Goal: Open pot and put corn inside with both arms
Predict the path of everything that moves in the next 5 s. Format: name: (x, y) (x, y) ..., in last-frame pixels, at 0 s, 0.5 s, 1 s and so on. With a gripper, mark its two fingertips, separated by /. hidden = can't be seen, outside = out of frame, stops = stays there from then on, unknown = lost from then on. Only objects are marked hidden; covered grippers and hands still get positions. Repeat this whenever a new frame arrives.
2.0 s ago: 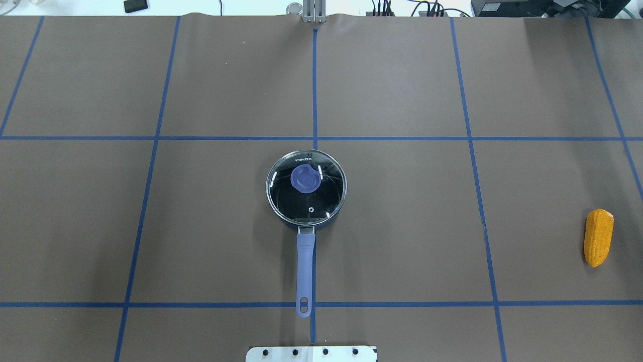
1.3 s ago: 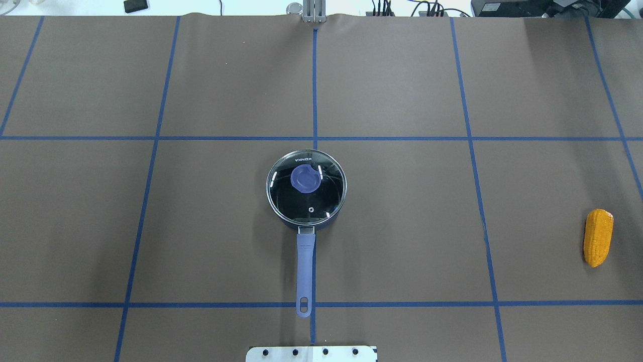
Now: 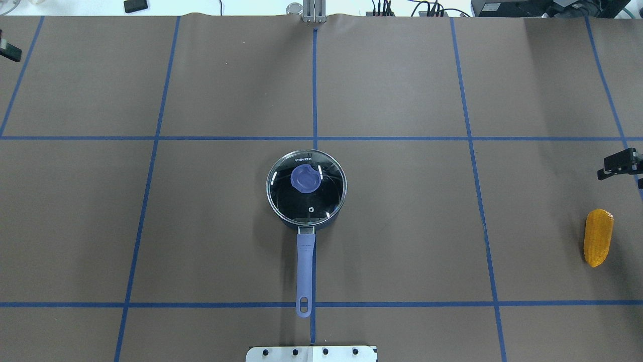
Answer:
yellow corn cob: (598, 237) (598, 237) (598, 237) (598, 238) (598, 239) (599, 237) (597, 223) (588, 196) (585, 186) (585, 179) (586, 177)
robot's left gripper: outside/(34, 59) (83, 82)/(124, 74) (155, 104)/(198, 94) (199, 111)/(244, 102) (229, 113)/(273, 104) (255, 123)/(299, 115) (274, 148)/(317, 142) (281, 168)/(322, 164) (282, 173)/(322, 170) (286, 179)/(321, 177) (291, 182)/(319, 180)
robot's right gripper: (596, 182)/(633, 190) (586, 207)/(622, 215) (579, 218)/(616, 225) (585, 228)/(620, 233) (590, 231)/(609, 235) (584, 229)/(601, 232) (585, 215)/(601, 219) (575, 186)/(591, 192) (571, 172)/(588, 179) (572, 168)/(589, 175) (573, 167)/(590, 174)

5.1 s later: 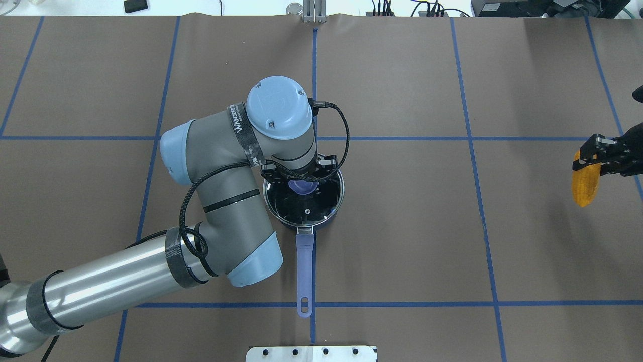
glass lid with blue knob: (303, 188) (301, 180) (253, 164) (201, 152) (143, 145) (79, 161) (66, 172) (61, 175) (59, 177) (60, 179) (63, 185)
yellow corn cob: (586, 177) (576, 161) (530, 132) (471, 130) (401, 151) (330, 169) (313, 184) (310, 186) (310, 189) (312, 195) (309, 195)
robot's left gripper: (291, 182)/(320, 180) (287, 171)/(316, 169) (233, 155)/(263, 155) (157, 133)/(186, 138) (101, 134)/(128, 141) (61, 151)/(86, 159) (50, 162)/(74, 170) (45, 166)/(68, 174) (44, 167)/(67, 175) (45, 170)/(68, 178) (48, 175)/(71, 183)
robot's right gripper: (573, 167)/(590, 174) (563, 151)/(580, 158) (513, 116)/(532, 124) (426, 125)/(445, 135) (364, 145)/(383, 156) (326, 154)/(345, 165) (311, 166)/(329, 175) (308, 169)/(325, 178) (305, 168)/(325, 177) (296, 158)/(333, 172) (299, 136)/(337, 153)

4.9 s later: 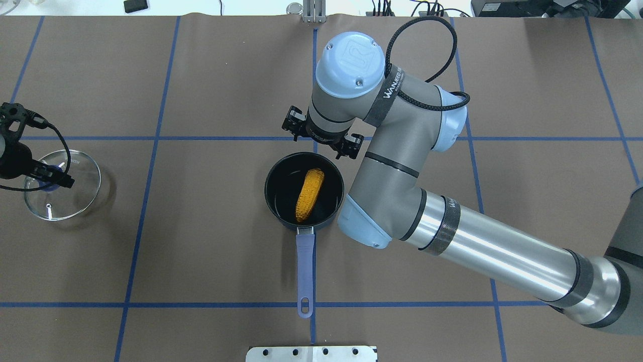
robot's left gripper: (48, 175)/(71, 183) (50, 177)/(73, 186) (53, 178)/(76, 187) (49, 172)/(79, 184) (7, 144)/(38, 153) outside outside outside outside outside outside
robot's right gripper: (298, 138)/(336, 155) (304, 127)/(342, 144) (309, 124)/(348, 141) (337, 119)/(376, 135) (429, 84)/(468, 100) (529, 75)/(569, 85) (616, 91)/outside outside outside outside outside

